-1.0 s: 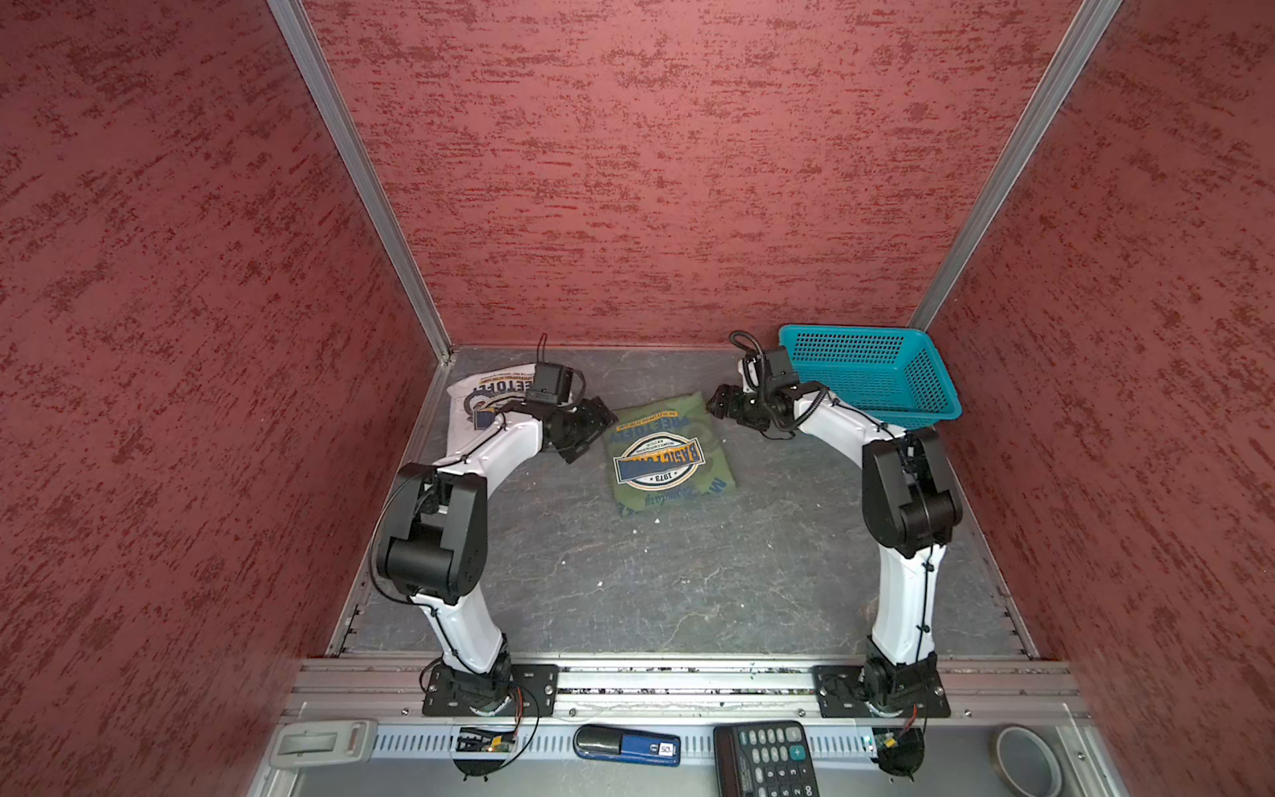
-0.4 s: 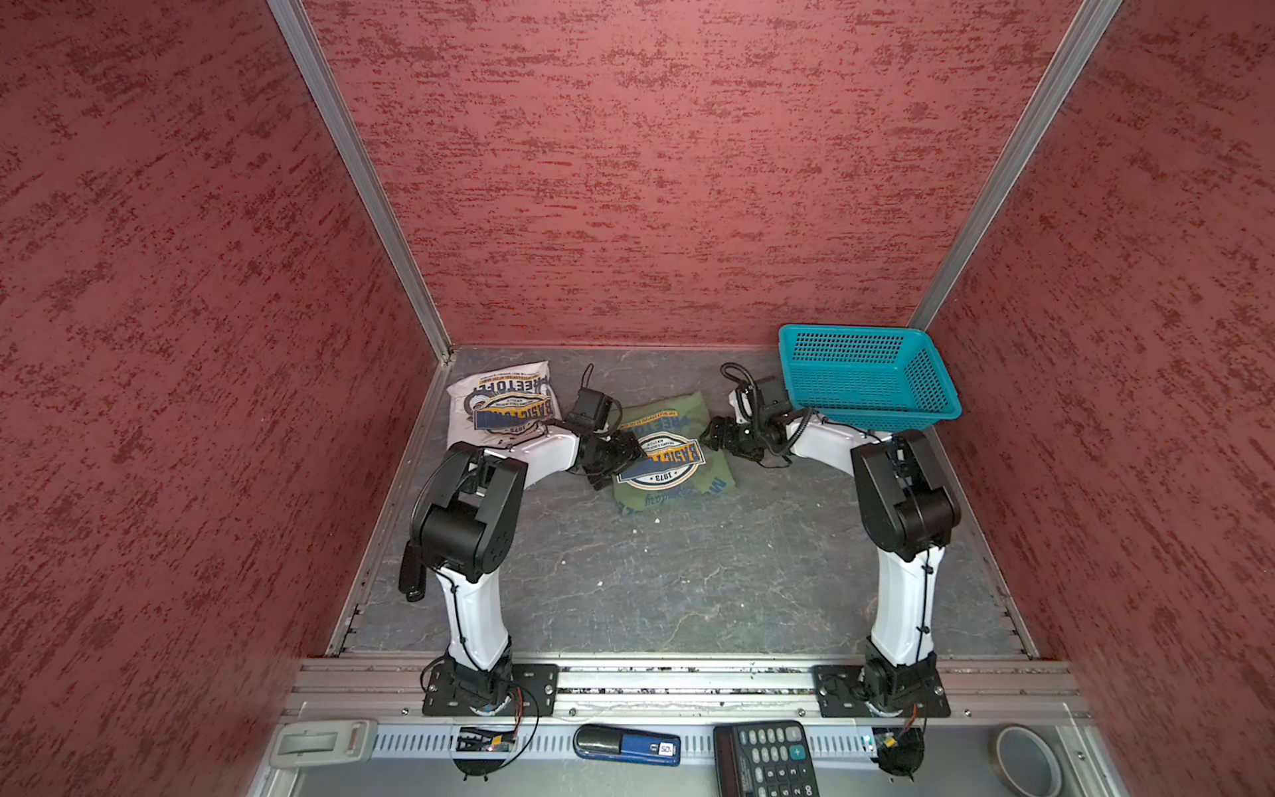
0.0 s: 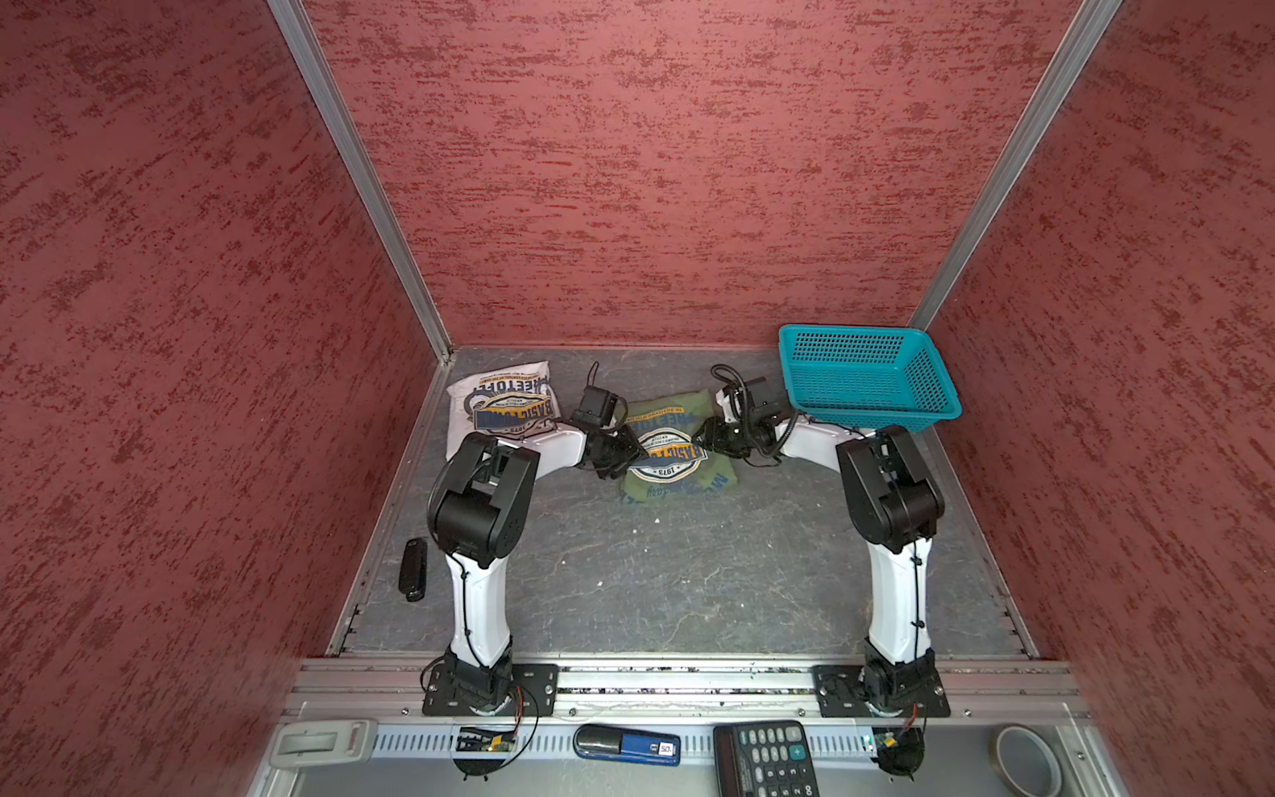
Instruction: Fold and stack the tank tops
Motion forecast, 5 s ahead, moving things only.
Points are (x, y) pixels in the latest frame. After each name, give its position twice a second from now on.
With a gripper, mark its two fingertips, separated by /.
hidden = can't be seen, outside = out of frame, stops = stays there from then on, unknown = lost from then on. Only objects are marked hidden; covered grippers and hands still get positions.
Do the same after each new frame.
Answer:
green printed tank top: (673, 448) (650, 425) (601, 387) (594, 417) (638, 425) (598, 389) (526, 393) (520, 409) stops
robot's left gripper: (635, 466)/(648, 456) (624, 434)/(627, 432) (558, 385)/(562, 382) (557, 433)/(560, 430) (621, 443)/(625, 441) (556, 379)/(560, 377) (486, 363)/(490, 360) (481, 411)/(489, 404) (438, 423)/(471, 393) (517, 427)/(562, 409) (468, 464)/(516, 447)
robot's right gripper: (691, 440)/(707, 444) (677, 428)/(679, 429) (616, 371)/(619, 371) (607, 400)/(609, 401) (671, 415)/(674, 416) (622, 365)/(624, 365) (556, 368)/(557, 368) (555, 399)/(565, 399) (565, 376)/(588, 379) (638, 417)/(677, 410) (808, 453)/(860, 454)

